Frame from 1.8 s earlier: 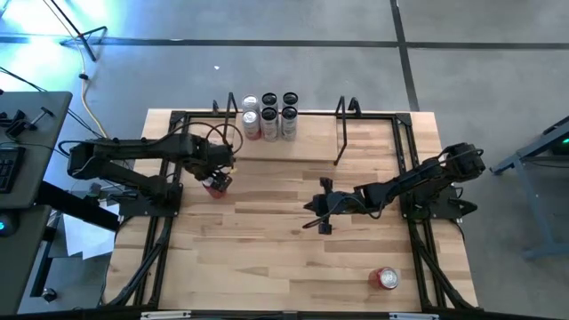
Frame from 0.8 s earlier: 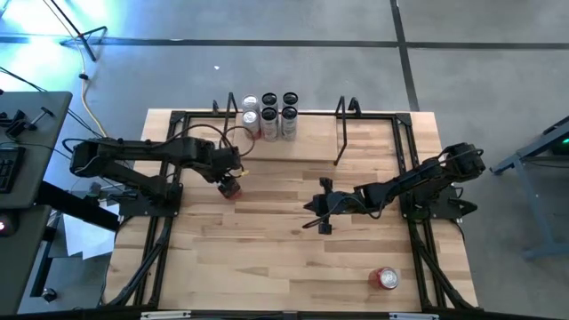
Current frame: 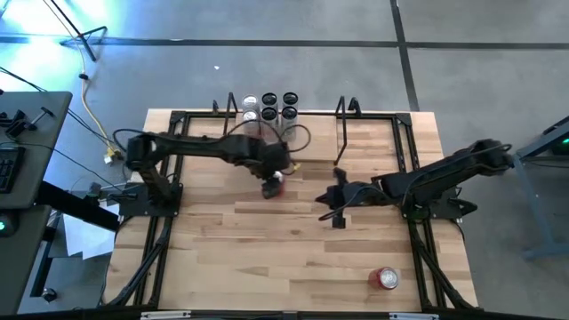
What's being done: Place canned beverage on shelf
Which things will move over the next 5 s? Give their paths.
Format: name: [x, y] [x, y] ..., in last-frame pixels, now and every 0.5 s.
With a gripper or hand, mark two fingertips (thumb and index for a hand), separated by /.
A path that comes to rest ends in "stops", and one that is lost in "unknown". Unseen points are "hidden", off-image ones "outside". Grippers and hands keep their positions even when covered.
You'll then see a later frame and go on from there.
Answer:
red soda can: [276, 183] [294, 184] [298, 187] stops
robot's left gripper: [272, 171]/[275, 183] [293, 171]/[293, 184] [296, 175]/[296, 189] [296, 175]/[297, 188] [297, 172]/[297, 189] [298, 168]/[298, 186] [294, 166]/[295, 186] [275, 182]/[276, 201] [269, 182]/[270, 202] stops
robot's right gripper: [315, 200]/[315, 200] [319, 199]/[319, 199] [320, 199]/[320, 199] [320, 199]/[320, 199] [319, 199]/[319, 199] [316, 193]/[316, 187] [314, 193]/[315, 185] [309, 197]/[310, 185] [299, 191]/[298, 171] stops

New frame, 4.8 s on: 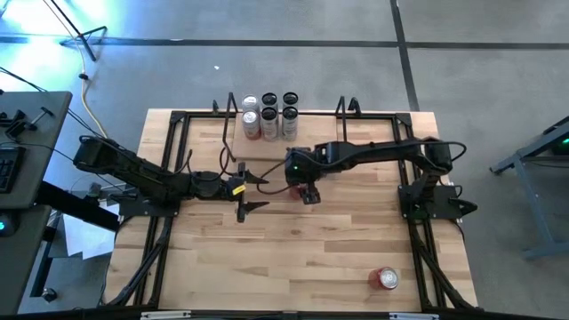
red soda can: [299, 188] [299, 188] [299, 180] [304, 151] [315, 122] [313, 118] [313, 116] stops
hand on the right: outside outside outside outside outside outside [350, 303]/[356, 291] [352, 299]/[358, 284] [354, 297]/[359, 278] [353, 297]/[360, 281] [354, 300]/[367, 292]
robot's right gripper: [297, 192]/[294, 174] [296, 190]/[295, 172] [297, 186]/[297, 171] [305, 150]/[309, 134] [314, 121]/[319, 107] [313, 115]/[317, 102] [310, 114]/[314, 101] [312, 114]/[316, 101] [313, 113]/[318, 97] [311, 113]/[317, 96] [319, 111]/[323, 97]

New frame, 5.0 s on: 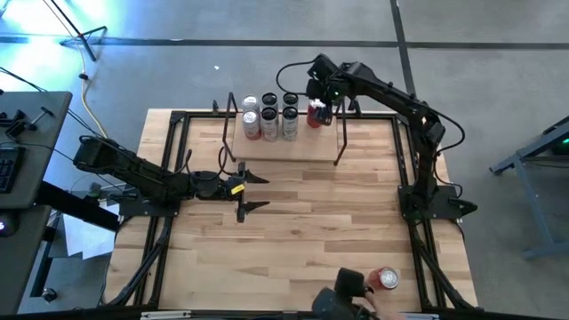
robot's left gripper: [270, 183]/[270, 202] [270, 183]/[270, 202] [270, 183]/[270, 202] [270, 183]/[270, 202] [270, 183]/[270, 202] [270, 183]/[270, 202] [268, 185]/[269, 203] [263, 193]/[264, 197] stops
robot's right gripper: [319, 111]/[323, 97] [327, 98]/[328, 96] [324, 101]/[324, 101] [321, 103]/[321, 103] [315, 125]/[315, 125] [307, 174]/[307, 174] [348, 201]/[348, 201] [371, 241]/[373, 235] [384, 271]/[396, 256] [385, 280]/[397, 265] [381, 284]/[394, 269]

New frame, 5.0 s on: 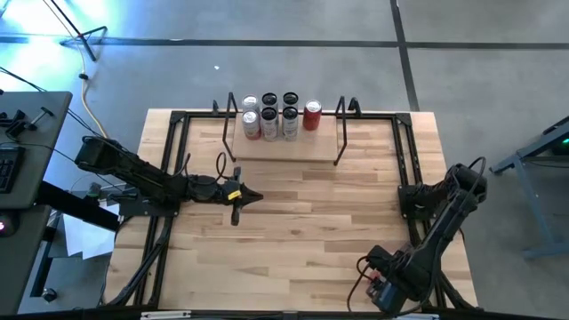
red soda can: [384, 278] [384, 278] [383, 278] [373, 271] hidden [314, 196] [306, 151] [310, 132] stops
robot's right gripper: [381, 284]/[394, 269] [382, 285]/[394, 270] [382, 284]/[393, 270] [372, 269]/[379, 256] [349, 243]/[353, 229] [319, 196]/[322, 182] [308, 154]/[310, 141] [314, 133]/[316, 121] [310, 131]/[313, 120] stops

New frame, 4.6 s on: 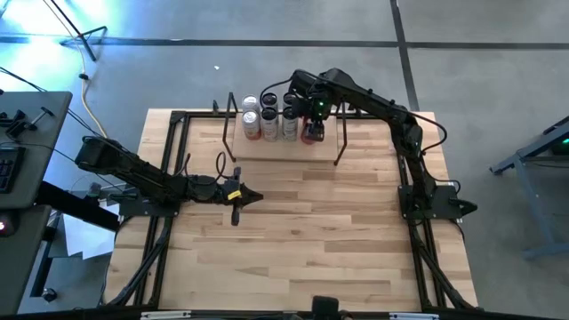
robot's left gripper: [263, 197]/[263, 198] [263, 197]/[263, 198] [263, 197]/[263, 198] [263, 197]/[263, 198] [263, 197]/[263, 198] [263, 199]/[263, 200] [263, 199]/[263, 200] [262, 196]/[262, 198] [253, 194]/[253, 195] [241, 192]/[241, 193] [237, 190]/[237, 191]
robot's right gripper: [311, 131]/[313, 119] [311, 133]/[312, 121] [309, 133]/[310, 119] [310, 133]/[311, 118] [306, 130]/[308, 114] [301, 134]/[301, 133] [295, 148]/[295, 148] [304, 168]/[304, 168] [327, 180]/[327, 180] [343, 186]/[343, 186] [356, 183]/[356, 183]

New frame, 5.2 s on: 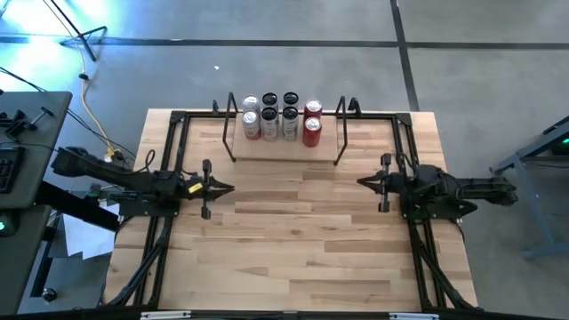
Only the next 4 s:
hand on the left: outside outside outside outside outside outside outside [13, 242]/[1, 226] [17, 228]/[3, 211]
robot's left gripper: [235, 188]/[235, 190] [224, 181]/[224, 182] [223, 177]/[223, 178] stops
robot's right gripper: [358, 180]/[358, 180] [357, 178]/[357, 178] [358, 174]/[358, 174] [360, 164]/[360, 164] stops

